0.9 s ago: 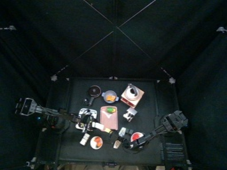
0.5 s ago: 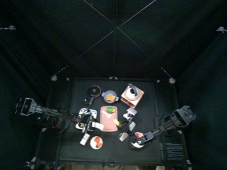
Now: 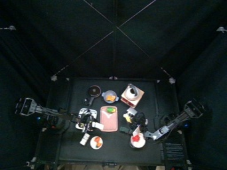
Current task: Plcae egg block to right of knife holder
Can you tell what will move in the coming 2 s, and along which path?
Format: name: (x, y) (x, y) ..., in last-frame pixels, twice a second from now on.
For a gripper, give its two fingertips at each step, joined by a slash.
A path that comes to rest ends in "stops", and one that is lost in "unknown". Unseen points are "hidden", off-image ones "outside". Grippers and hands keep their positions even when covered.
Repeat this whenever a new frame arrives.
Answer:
yellow egg block: (127, 117) (139, 120) stops
robot's right gripper: (129, 123)/(133, 120) (138, 125)/(142, 122) (136, 126)/(139, 124) (136, 124)/(140, 123) (136, 124)/(141, 122)

